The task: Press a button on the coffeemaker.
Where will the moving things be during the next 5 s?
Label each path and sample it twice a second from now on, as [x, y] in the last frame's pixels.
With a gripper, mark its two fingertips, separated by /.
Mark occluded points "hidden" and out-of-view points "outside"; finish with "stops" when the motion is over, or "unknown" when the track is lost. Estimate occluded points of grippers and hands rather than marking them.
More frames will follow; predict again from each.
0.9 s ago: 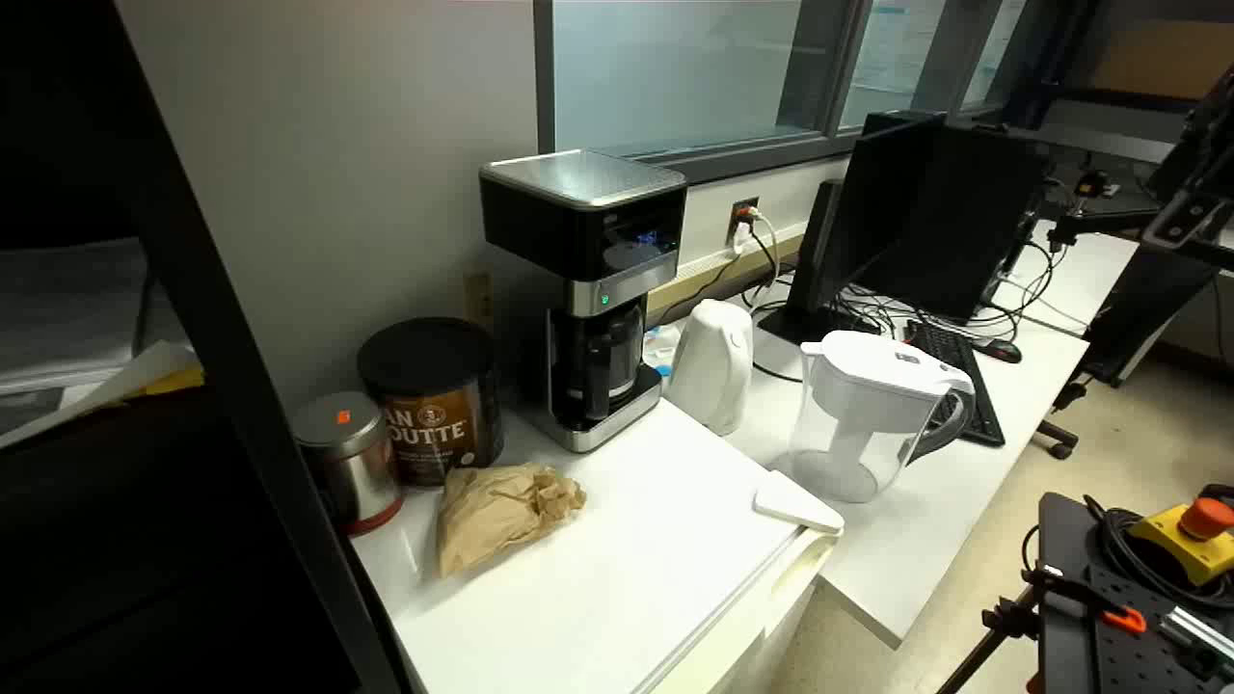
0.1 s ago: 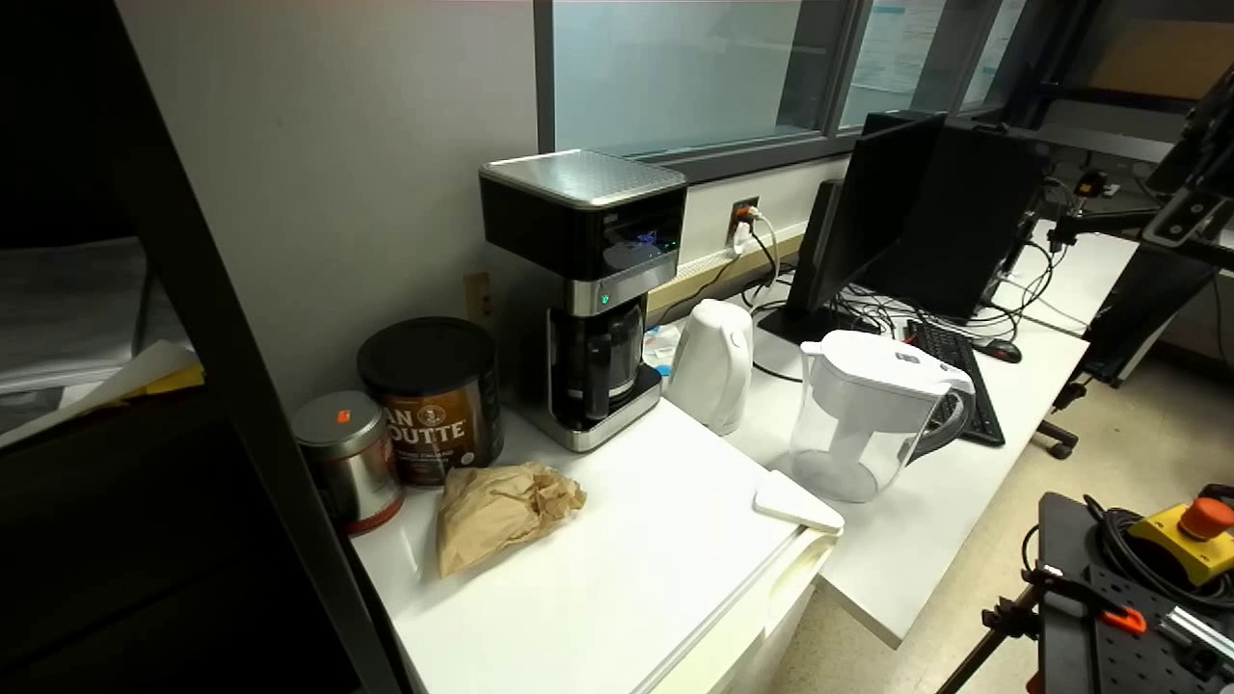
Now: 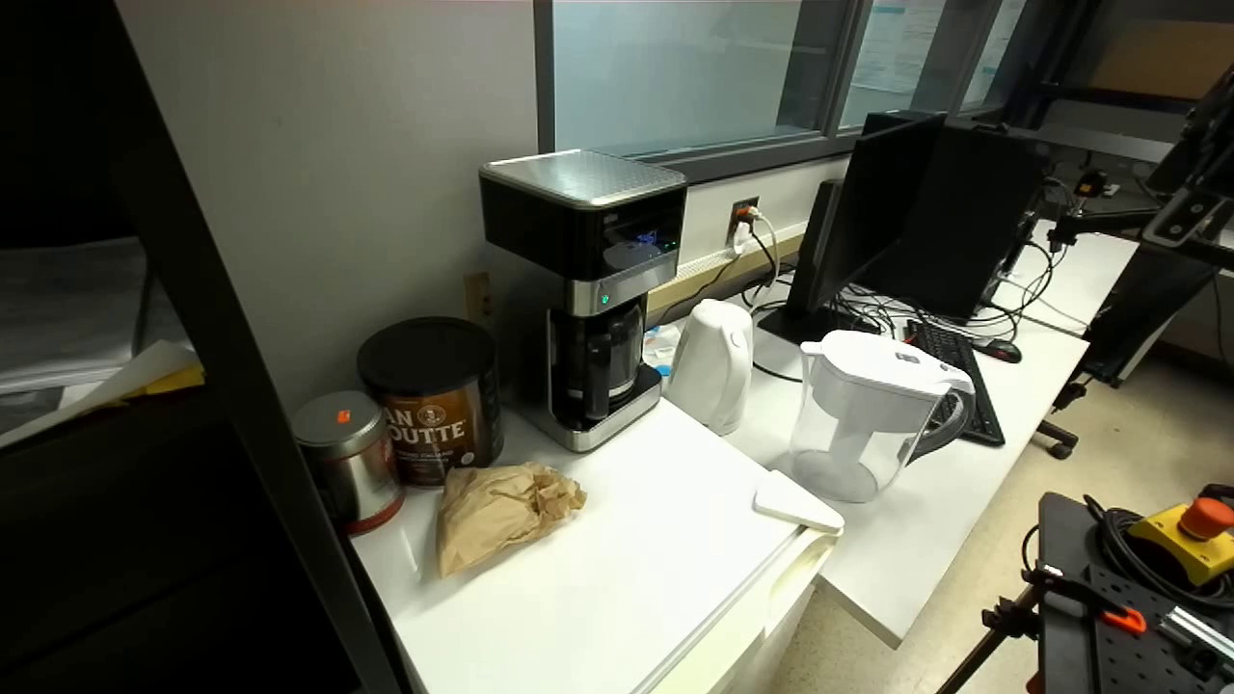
black robot gripper: [1159, 241]/[1163, 245] [1100, 256]/[1106, 260] [953, 281]/[958, 285] [846, 262]/[851, 266] [775, 256]/[781, 260] [727, 258]/[733, 262] [701, 260]/[707, 263] [686, 262]/[692, 265] [671, 264]/[677, 267] stops

